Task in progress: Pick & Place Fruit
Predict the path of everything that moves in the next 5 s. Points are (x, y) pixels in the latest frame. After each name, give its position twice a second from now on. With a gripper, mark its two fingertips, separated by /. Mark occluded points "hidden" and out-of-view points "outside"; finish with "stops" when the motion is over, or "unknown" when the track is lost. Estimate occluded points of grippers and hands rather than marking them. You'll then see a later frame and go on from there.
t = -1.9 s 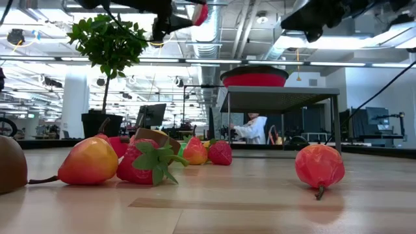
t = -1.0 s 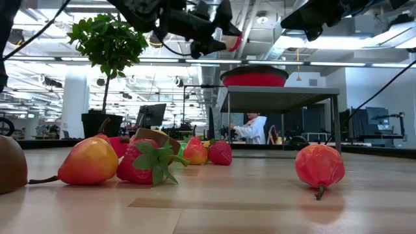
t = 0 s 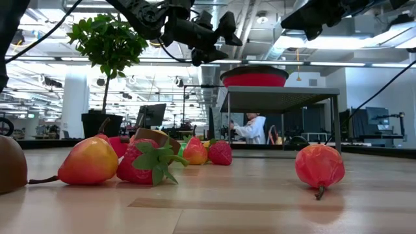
robot's left gripper: (229, 56)/(243, 44) (228, 46)/(240, 33) (216, 38)/(224, 28) (210, 15)/(213, 8) (201, 2)/outside outside outside outside outside outside outside
robot's right gripper: (282, 25)/(282, 25) (284, 29)/(284, 29) (288, 20)/(287, 20) (289, 16)/(289, 16) (289, 16)/(289, 16) (289, 16)/(289, 16) (289, 16)/(289, 16) (289, 16)/(289, 16) (289, 16)/(289, 16) (289, 16)/(289, 16) (288, 11)/(288, 11)

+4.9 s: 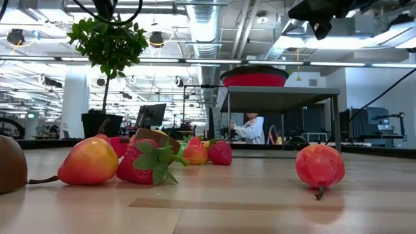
robot's left gripper: outside outside outside (152, 25)/(152, 25) (126, 77)/(126, 77) (130, 77)/(130, 77) (138, 83)/(137, 78) (143, 92)/(145, 76) (141, 95)/(142, 73) (112, 125)/(110, 111) (112, 129)/(114, 112)

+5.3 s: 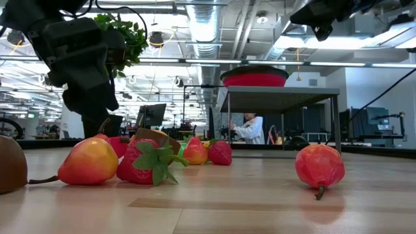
red apple half: (109, 148) (109, 148) (109, 148) (109, 148) (109, 148) (109, 148) (109, 148) (109, 148) (108, 148) (108, 141) (118, 115)
robot's left gripper: (113, 128)/(117, 110) (127, 105)/(126, 73) (132, 95)/(129, 67) (110, 119)/(103, 107) (110, 126)/(104, 115) (111, 150)/(105, 146) (112, 152)/(106, 148) (111, 152)/(106, 148) (110, 153)/(104, 148) (109, 153)/(104, 146) (128, 125)/(128, 109)
robot's right gripper: (291, 20)/(291, 20) (291, 21)/(291, 21) (291, 21)/(291, 21) (291, 21)/(291, 21) (291, 21)/(291, 21) (292, 23)/(292, 23) (292, 23)/(292, 23) (292, 23)/(292, 23) (292, 23)/(292, 23) (292, 24)/(292, 24) (295, 30)/(295, 30)

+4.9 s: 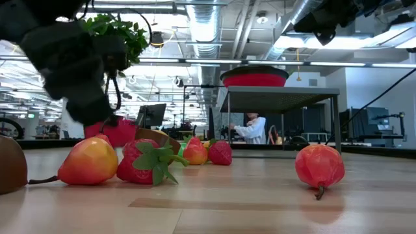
red apple half: (110, 131) (141, 57) (152, 24) (169, 10) (191, 14) (214, 17) (235, 25) (238, 35) (240, 51) hidden hidden
robot's left gripper: (120, 139)/(118, 126) (149, 65)/(153, 39) (157, 39)/(161, 12) (166, 20)/outside (186, 30)/(194, 10) (217, 25)/(225, 7) (234, 31)/(243, 15) (236, 41)/(246, 26) (238, 57)/(249, 44) (238, 57)/(249, 43) (238, 45)/(247, 30)
robot's right gripper: (295, 29)/(295, 29) (295, 30)/(295, 30) (295, 30)/(295, 30) (295, 29)/(294, 29) (289, 15)/(289, 15) (278, 11)/(278, 11) (274, 26)/(274, 26) (268, 40)/(268, 40) (270, 37)/(270, 37) (271, 39)/(271, 39) (272, 36)/(272, 36)

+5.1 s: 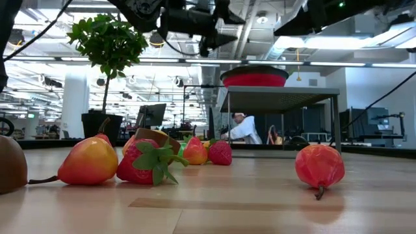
robot's left gripper: (239, 37)/(246, 23) (242, 5)/outside (231, 6)/outside outside outside outside outside outside outside outside outside
robot's right gripper: (274, 33)/(274, 33) (281, 26)/(281, 26) (288, 14)/(288, 15) (288, 13)/(288, 14) (288, 12)/(288, 13) (291, 6)/(291, 6) outside outside outside outside (333, 2)/(333, 2)

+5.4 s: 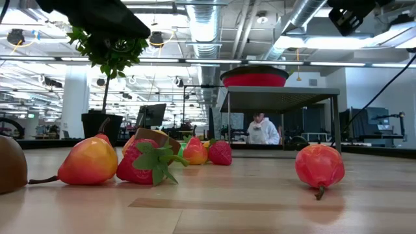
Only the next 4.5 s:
robot's left gripper: (150, 35)/(150, 35) (152, 39)/(152, 39) (152, 39)/(152, 38) (152, 41)/(152, 37) (158, 55)/(159, 34) (157, 57)/(154, 31) (129, 100)/(126, 80) (123, 131)/(121, 121) (126, 151)/(127, 148) (130, 149)/(134, 147)
robot's right gripper: (331, 3)/(331, 4) (331, 3)/(330, 4) (331, 4)/(330, 4) (330, 4)/(330, 4) (331, 4)/(330, 4) (330, 3)/(330, 3) (325, 6)/(325, 7) (321, 8)/(321, 9) stops

